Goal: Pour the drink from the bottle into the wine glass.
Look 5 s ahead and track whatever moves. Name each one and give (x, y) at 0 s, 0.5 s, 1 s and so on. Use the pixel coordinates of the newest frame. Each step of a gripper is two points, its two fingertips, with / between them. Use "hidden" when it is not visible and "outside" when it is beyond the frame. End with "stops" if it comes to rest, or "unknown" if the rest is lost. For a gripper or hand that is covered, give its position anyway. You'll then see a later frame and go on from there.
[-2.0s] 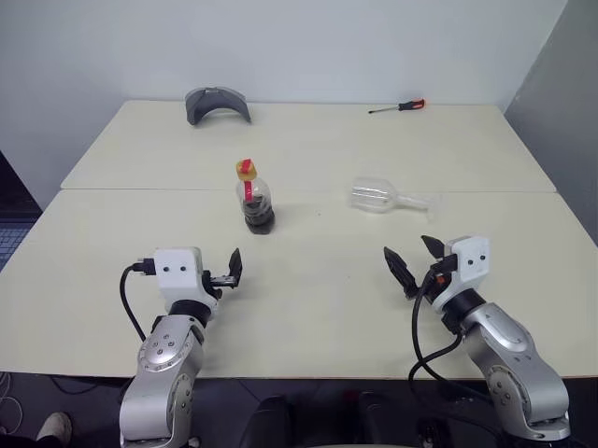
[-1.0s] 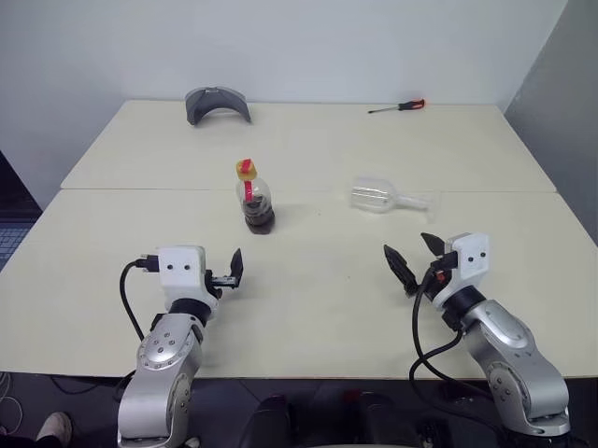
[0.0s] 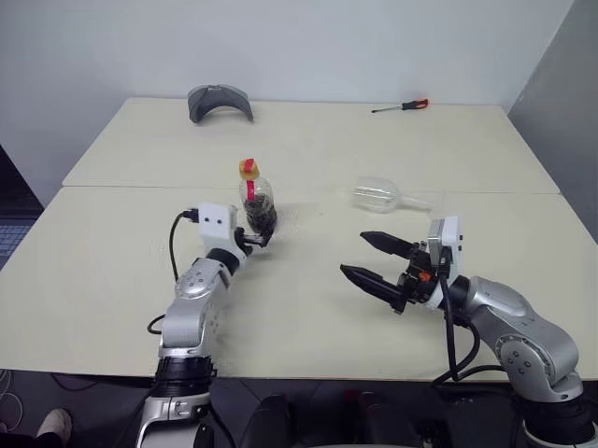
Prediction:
plastic bottle of dark drink: (255, 201) (255, 201) (258, 198) (263, 199) (285, 185) (297, 187) (303, 194) (303, 198) (307, 217) (285, 217) (295, 203)
yellow bottle cap with red tape: (247, 169) (247, 169) (250, 166) (257, 168) (276, 148) (290, 150) (298, 157) (298, 161) (297, 165) (276, 173) (288, 160)
left gripper: (234, 203)/(275, 213) (238, 194)/(279, 203) (245, 189)/(286, 197) (252, 186)/(282, 191) (283, 174)/(308, 183) (298, 178)/(321, 189) (308, 185)/(327, 195) (310, 189)/(325, 201) (328, 202)/(338, 222) (292, 204)/(312, 219) (306, 189)/(320, 203)
right gripper: (340, 266)/(360, 234) (339, 256)/(361, 226) (339, 252)/(363, 223) (338, 251)/(363, 222) (298, 157)/(330, 133) (283, 157)/(313, 138) (278, 155)/(303, 139) (284, 161)/(295, 150) (282, 169)/(278, 150) (293, 168)/(301, 131) (258, 142)/(286, 110)

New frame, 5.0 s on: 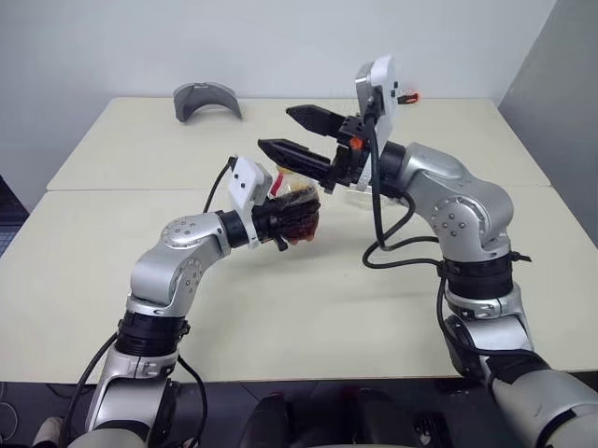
plastic bottle of dark drink: (295, 203) (296, 203) (300, 211) (298, 233) (284, 223) (290, 204) (290, 204) (291, 204) (283, 203) (285, 199) (286, 198)
yellow bottle cap with red tape: (288, 160) (289, 157) (291, 162) (288, 185) (274, 178) (281, 165) (283, 164) (284, 163) (274, 157) (278, 154) (279, 153)
left gripper: (306, 189)/(320, 203) (307, 190)/(321, 203) (315, 200)/(327, 215) (318, 223)/(327, 242) (298, 212)/(309, 228) (299, 195)/(314, 209) (300, 195)/(314, 209) (301, 195)/(315, 209) (295, 193)/(308, 206) (297, 190)/(311, 203) (298, 190)/(312, 203)
right gripper: (258, 142)/(286, 110) (254, 158)/(279, 126) (263, 164)/(274, 140) (272, 194)/(268, 167) (272, 191)/(275, 145) (259, 147)/(283, 109) (260, 156)/(284, 118) (261, 164)/(285, 126) (314, 161)/(338, 126) (284, 170)/(303, 135) (272, 159)/(294, 125)

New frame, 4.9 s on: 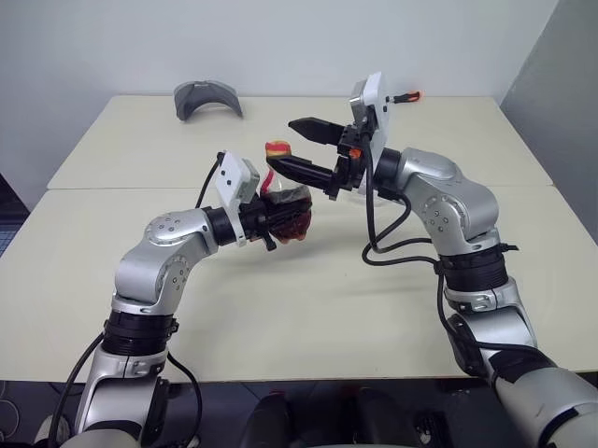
plastic bottle of dark drink: (286, 198) (287, 199) (290, 198) (290, 203) (291, 209) (294, 225) (293, 238) (292, 234) (299, 227) (296, 222) (228, 179)
yellow bottle cap with red tape: (278, 153) (279, 153) (283, 152) (285, 156) (287, 160) (294, 176) (323, 176) (369, 221) (395, 254) stops
left gripper: (298, 189)/(312, 203) (299, 190)/(312, 204) (302, 189)/(315, 203) (305, 194)/(316, 210) (308, 199)/(318, 216) (313, 214)/(321, 233) (312, 228)/(320, 247) (309, 225)/(318, 242) (314, 218)/(325, 235) (309, 214)/(321, 230) (224, 173)/(248, 183)
right gripper: (266, 159)/(288, 124) (296, 161)/(317, 127) (283, 177)/(297, 143) (280, 174)/(290, 146) (276, 170)/(283, 149) (281, 185)/(281, 166) (312, 190)/(309, 167) (358, 230)/(362, 213) (382, 256)/(398, 244) (385, 251)/(409, 232) (332, 226)/(353, 190)

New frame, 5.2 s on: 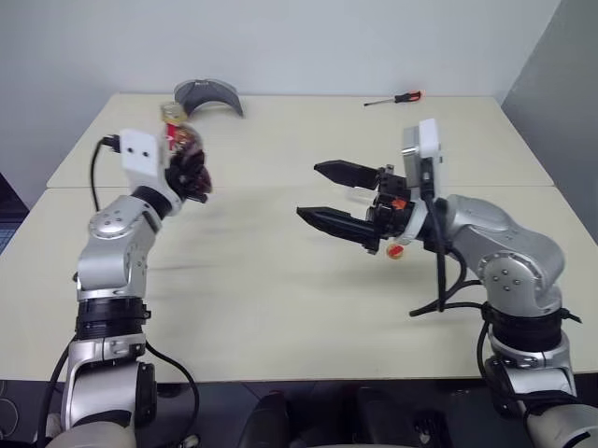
plastic bottle of dark drink: (186, 151) (168, 184) (172, 193) (176, 201) stops
clear wine glass: (385, 191) (385, 191) (385, 191) (385, 191) (385, 191) (385, 191) (385, 191) (385, 191) (388, 189) (355, 184) (314, 180)
left gripper: (172, 147)/(204, 152) (148, 179)/(185, 181) (147, 195)/(192, 199) (166, 213)/(213, 222) (261, 235)/(291, 268) (294, 229)/(311, 271) (294, 219)/(313, 256) (286, 208)/(309, 240) (288, 201)/(312, 232) (252, 221)/(284, 243) (209, 244)/(251, 254)
right gripper: (296, 210)/(314, 166) (268, 206)/(294, 170) (270, 199)/(299, 166) (285, 198)/(315, 165) (353, 215)/(379, 180) (382, 209)/(405, 177) (383, 202)/(406, 172) (388, 198)/(410, 169) (397, 196)/(406, 187) (360, 197)/(369, 190) (314, 200)/(324, 196)

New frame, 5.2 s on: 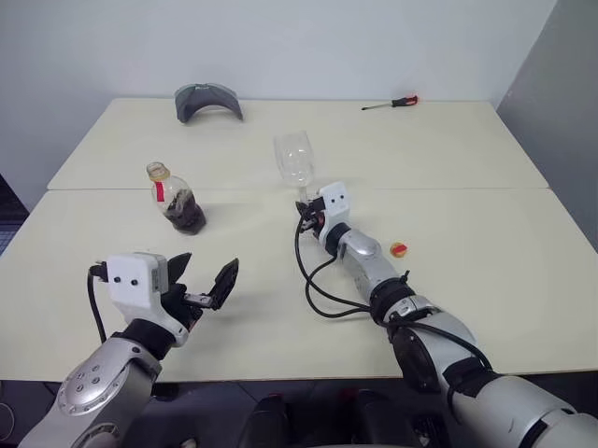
clear wine glass: (298, 178) (294, 187) (296, 188) (303, 185) (303, 190) (303, 190) (302, 189) (306, 189) stops
left gripper: (192, 253)/(237, 259) (198, 246)/(243, 252) (201, 242)/(246, 248) (201, 240)/(245, 245) (200, 237)/(246, 241) (202, 234)/(247, 239) (203, 231)/(249, 237) (173, 227)/(220, 231) (143, 222)/(192, 225) (161, 206)/(208, 209) (168, 190)/(214, 194)
right gripper: (296, 202)/(306, 199) (294, 214)/(305, 209) (294, 214)/(305, 210) (297, 210)/(308, 207) (294, 219)/(308, 214) (287, 225)/(309, 215) (284, 234)/(307, 220) (305, 252)/(324, 229) (325, 269)/(340, 237) (320, 267)/(336, 235) (319, 263)/(335, 232)

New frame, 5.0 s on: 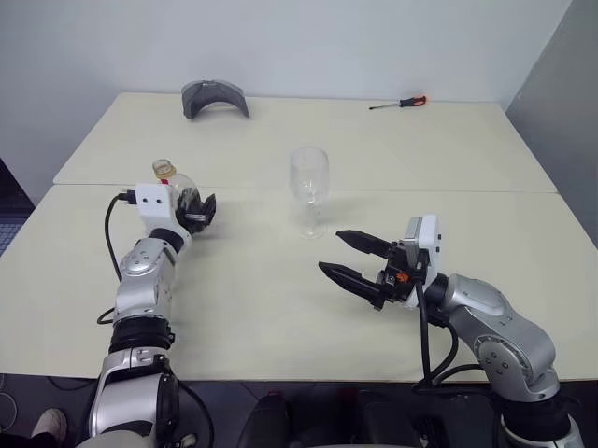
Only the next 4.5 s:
plastic bottle of dark drink: (181, 200) (188, 195) (221, 150) (254, 121) (248, 128) (247, 130) (246, 124) (245, 118) (245, 111) (245, 107)
left gripper: (168, 190)/(214, 194) (172, 186)/(208, 189) (212, 140)/(240, 151) (249, 108)/(268, 130) (245, 109)/(254, 138) (244, 106)/(247, 140) (245, 101)/(243, 135) (246, 95)/(239, 130) (246, 88)/(238, 124) (246, 84)/(237, 120)
right gripper: (319, 263)/(335, 232) (319, 259)/(337, 230) (325, 208)/(346, 186) (325, 173)/(348, 154) (316, 177)/(338, 157) (310, 180)/(333, 161) stops

